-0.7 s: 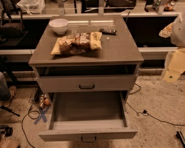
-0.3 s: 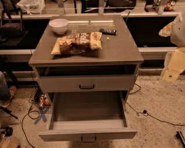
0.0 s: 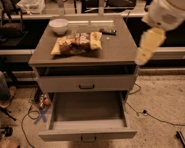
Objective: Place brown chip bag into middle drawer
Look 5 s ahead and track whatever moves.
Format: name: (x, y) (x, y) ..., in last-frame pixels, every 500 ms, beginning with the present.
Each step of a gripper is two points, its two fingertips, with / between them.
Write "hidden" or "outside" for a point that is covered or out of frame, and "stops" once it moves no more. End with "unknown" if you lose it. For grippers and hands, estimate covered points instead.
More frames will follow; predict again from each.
brown chip bag: (77, 44) (77, 44) (77, 44) (77, 44) (77, 44) (77, 44) (77, 44) (84, 41) (90, 38) (95, 36) (108, 47)
robot gripper with yellow fingers: (139, 63)/(143, 20) (97, 49)/(101, 14) (81, 46)/(85, 16) (78, 50)/(83, 23) (75, 54)/(80, 31) (77, 53)/(80, 35) (78, 52)/(81, 39) (87, 45)/(89, 38) (93, 41)/(95, 34) (98, 39)/(99, 33) (111, 50)/(112, 43)

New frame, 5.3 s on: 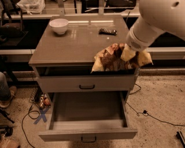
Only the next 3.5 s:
brown chip bag: (121, 58) (121, 71) (116, 85) (109, 99) (101, 112) (90, 114) (88, 113) (92, 118)
robot gripper with yellow fingers: (123, 61)/(124, 53) (125, 73)/(126, 66) (121, 87)/(121, 80) (113, 100)/(114, 94) (105, 114)/(106, 108) (94, 116)/(95, 110) (90, 114)/(91, 108) (91, 119)/(95, 105)

